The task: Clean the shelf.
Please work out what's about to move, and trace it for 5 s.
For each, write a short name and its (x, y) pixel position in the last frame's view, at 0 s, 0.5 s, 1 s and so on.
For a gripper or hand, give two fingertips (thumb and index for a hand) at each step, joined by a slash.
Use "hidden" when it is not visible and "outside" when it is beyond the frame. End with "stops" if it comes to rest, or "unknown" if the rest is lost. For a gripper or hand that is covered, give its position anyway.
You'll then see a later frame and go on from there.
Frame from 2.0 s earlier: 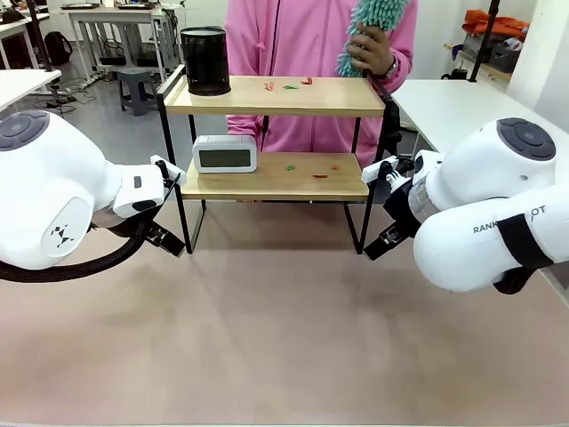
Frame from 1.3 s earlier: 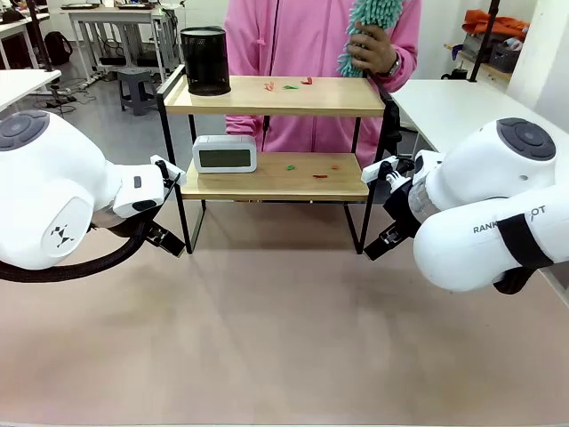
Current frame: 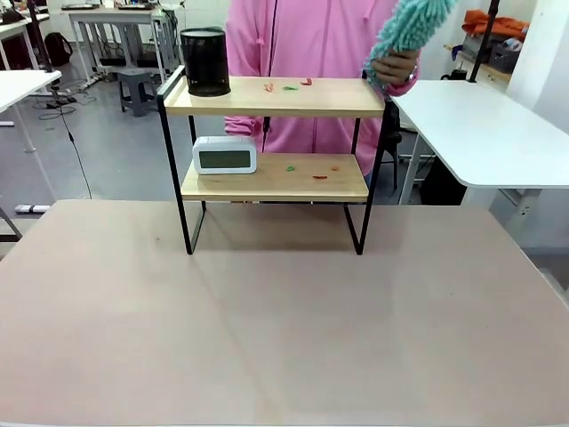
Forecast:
turquoise microfiber duster: (416, 20) (453, 85) (475, 125) (475, 127) (475, 124) (475, 123) (475, 124) (475, 125) (476, 123) (477, 126) (505, 139)
hand on the right: (410, 46)/(389, 52) (420, 76)/(400, 89) (425, 96)/(406, 113) (421, 99)/(405, 118) (419, 97)/(403, 116) (418, 96)/(403, 115) (417, 97)/(402, 115) (416, 97)/(401, 116) (416, 97)/(401, 116) (452, 98)/(421, 144) (375, 189)/(378, 201)
robot's right gripper: outside outside outside outside (554, 168)/outside (512, 166)/(524, 113) (506, 160)/(518, 107) (499, 143)/(501, 131) (497, 143)/(499, 131) (496, 142)/(498, 135) (545, 173)/(546, 166)

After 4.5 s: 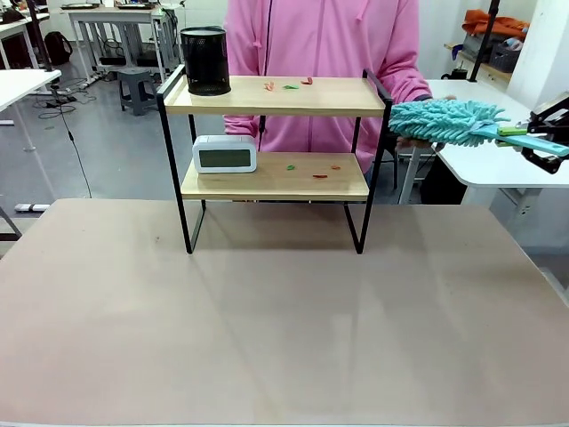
turquoise microfiber duster: (477, 126) (505, 139) (516, 165) (527, 191) (529, 196) (529, 196) (529, 196) (547, 133) (510, 199) (484, 232) (466, 204)
white digital clock: (225, 154) (225, 154) (225, 154) (225, 154) (226, 151) (279, 123) (318, 63) (317, 24) (313, 32) (317, 37) (327, 29)
hand on the left: outside outside outside (251, 133)/(230, 132) (237, 135)/(233, 148) (271, 114)/(286, 121) (308, 58)/(325, 70) (305, 26)/(326, 25) (301, 35)/(323, 30) (303, 40)/(326, 34) (313, 32)/(337, 28)
hand on the right: (452, 98)/(421, 144) (375, 189)/(378, 201) outside outside outside (379, 196)/(385, 207) (374, 196)/(379, 208) (365, 185)/(366, 200) (365, 185)/(366, 200) outside outside
robot's right gripper: (496, 142)/(498, 135) (545, 173)/(546, 166) outside outside outside outside outside outside outside outside (531, 247)/(526, 249)

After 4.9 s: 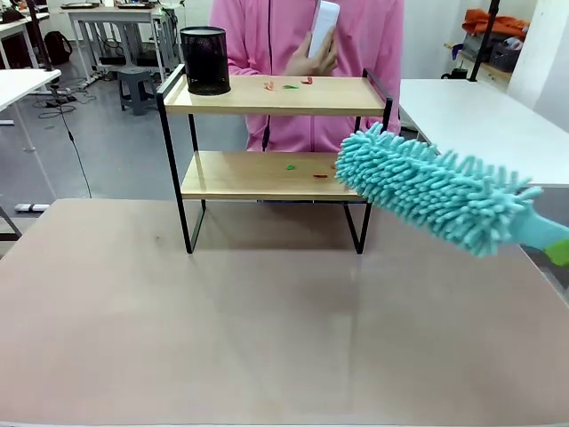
turquoise microfiber duster: (473, 205) (439, 200) (425, 194) (395, 181) (374, 175) (368, 177) (358, 178) (326, 181) (274, 222) (362, 191) (450, 160)
white digital clock: (323, 30) (342, 25) (354, 21) (353, 24) (352, 24) (349, 22) (347, 21) stops
thin red paper scrap: (320, 176) (320, 176) (320, 176) (320, 176) (320, 176) (320, 176) (320, 176) (291, 175) (234, 268) stops
hand on the left: (309, 33)/(333, 29) (329, 28)/(353, 23) (340, 26)/(365, 19) (340, 26)/(365, 20) (339, 27)/(363, 21) (335, 27)/(359, 21) stops
robot's right gripper: (552, 252)/(548, 254) (474, 228)/(468, 229) (472, 229)/(467, 230) (434, 215)/(428, 216) (392, 202)/(386, 202) (386, 210)/(380, 209) (373, 213)/(367, 212) (343, 216)/(337, 215) (320, 244)/(316, 244) (369, 273)/(369, 275) (490, 261)/(496, 261)

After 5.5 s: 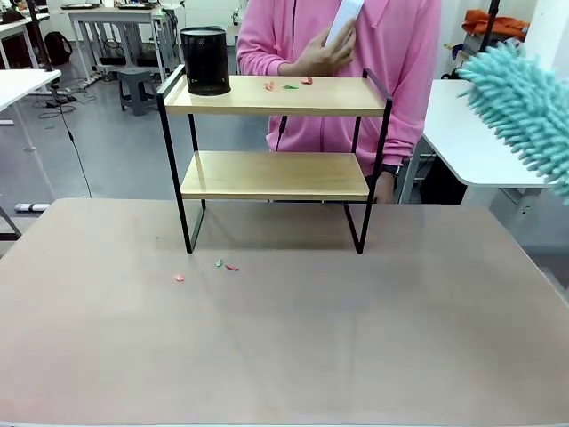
turquoise microfiber duster: (538, 129) (529, 200) (535, 193) (538, 189) (538, 189) (538, 189) (547, 127) (492, 69) (461, 61) (441, 64) (399, 58)
white digital clock: (343, 22) (334, 24) (267, 104) (223, 155) stops
black mesh pen holder: (206, 61) (206, 61) (206, 61) (206, 61) (220, 54) (287, 17) (300, 9) (296, 15) (303, 15) (312, 12) (317, 12)
hand on the left: (330, 26)/(353, 20) (320, 28)/(343, 21) (271, 100)/(265, 92) (239, 122)/(208, 109) (231, 27)/(198, 2) (277, 7)/(283, 1) (286, 3)/(302, 2) (283, 5)/(295, 2) (289, 4)/(301, 1) (299, 3)/(311, 1) (303, 3)/(316, 1)
hand on the right: (376, 199)/(382, 211) (376, 199)/(382, 211) (377, 199)/(383, 211) (377, 199)/(383, 211) (375, 198)/(380, 210) (368, 192)/(372, 206) (364, 188)/(367, 202) outside outside (366, 189)/(370, 204) (368, 191)/(372, 205)
robot's right gripper: outside outside outside outside outside outside outside (533, 98)/(530, 93) (475, 122)/(472, 118) (466, 113)/(463, 109) (405, 72)/(400, 68)

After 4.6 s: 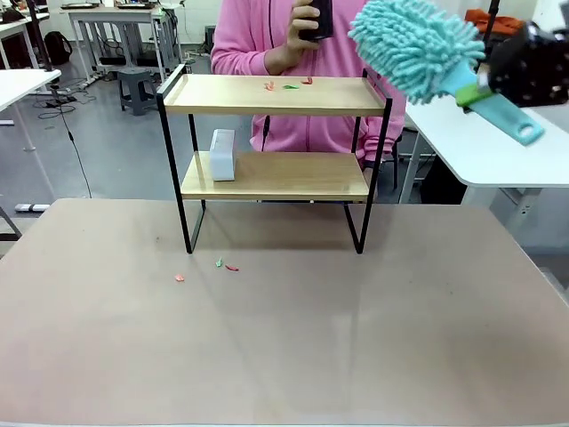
turquoise microfiber duster: (437, 64) (389, 56) (355, 70) (317, 78) (280, 96) (319, 132) (332, 84) (464, 68) (514, 160) (510, 171) (509, 173)
black mesh pen holder: (314, 12) (318, 12) (318, 13) (316, 13) (313, 14) (315, 16) (318, 15) (318, 16) (305, 16) (226, 52) (211, 60)
orange paper scrap: (269, 86) (269, 86) (269, 86) (268, 86) (180, 114) (211, 223) (217, 245) stops
green paper scrap: (290, 87) (290, 87) (290, 87) (277, 87) (188, 140) (218, 224) (224, 241) stops
folded red paper scrap: (307, 81) (307, 81) (307, 81) (275, 82) (197, 105) (184, 287) (181, 324) stops
hand on the left: (300, 3)/(313, 1) (304, 3)/(317, 1) (305, 4)/(318, 2) (301, 4)/(315, 2) (300, 8)/(312, 4) (301, 12)/(314, 9) (304, 12)/(318, 9) (304, 10)/(317, 7) (289, 7)/(301, 4) (246, 40)/(204, 29) (238, 45)/(173, 20)
hand on the right: (366, 189)/(370, 204) (369, 192)/(372, 206) (370, 193)/(373, 206) (367, 190)/(371, 205) (367, 190)/(371, 205) (368, 190)/(371, 205) (368, 191)/(372, 205) (369, 193)/(372, 207) (372, 200)/(375, 212) stops
robot's right gripper: (457, 102)/(453, 97) (397, 73)/(392, 69) (370, 98)/(364, 95) (336, 108)/(330, 105) (329, 121)/(325, 118) (401, 148)/(401, 145) (409, 119)/(410, 114) (551, 106)/(556, 99) (553, 212)/(556, 206) (543, 218)/(545, 212) (546, 217)/(548, 210)

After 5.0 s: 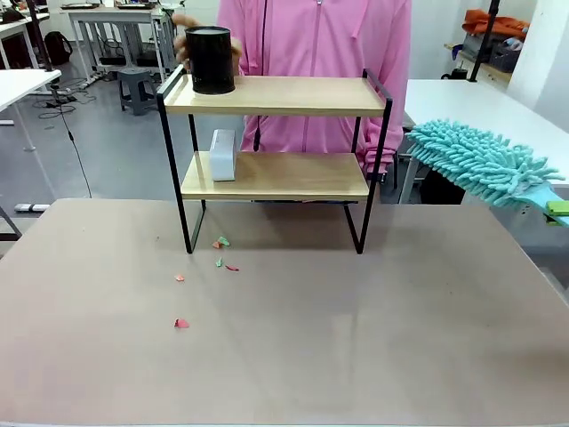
turquoise microfiber duster: (509, 173) (509, 173) (542, 92) (489, 156) (451, 196) (412, 237) (385, 236) (361, 225) (342, 218) stops
hand on the left: (238, 45)/(173, 20) (204, 34)/(172, 16) outside outside outside outside outside outside outside outside outside
hand on the right: (369, 200)/(373, 212) outside outside outside outside (380, 200)/(386, 213) outside outside outside outside outside
robot's left gripper: outside outside outside outside/(8, 172) (16, 166)/(61, 195) (94, 148)/(118, 178) (188, 189)/(190, 213) (221, 222)/(226, 244) (219, 231)/(229, 252) (228, 233)/(233, 248) (236, 239)/(237, 243)
robot's right gripper: (546, 217)/(548, 210) (546, 217)/(548, 210) outside outside outside (541, 261)/(548, 257) (449, 224)/(452, 220) (445, 212)/(448, 208) (447, 218)/(451, 213) stops

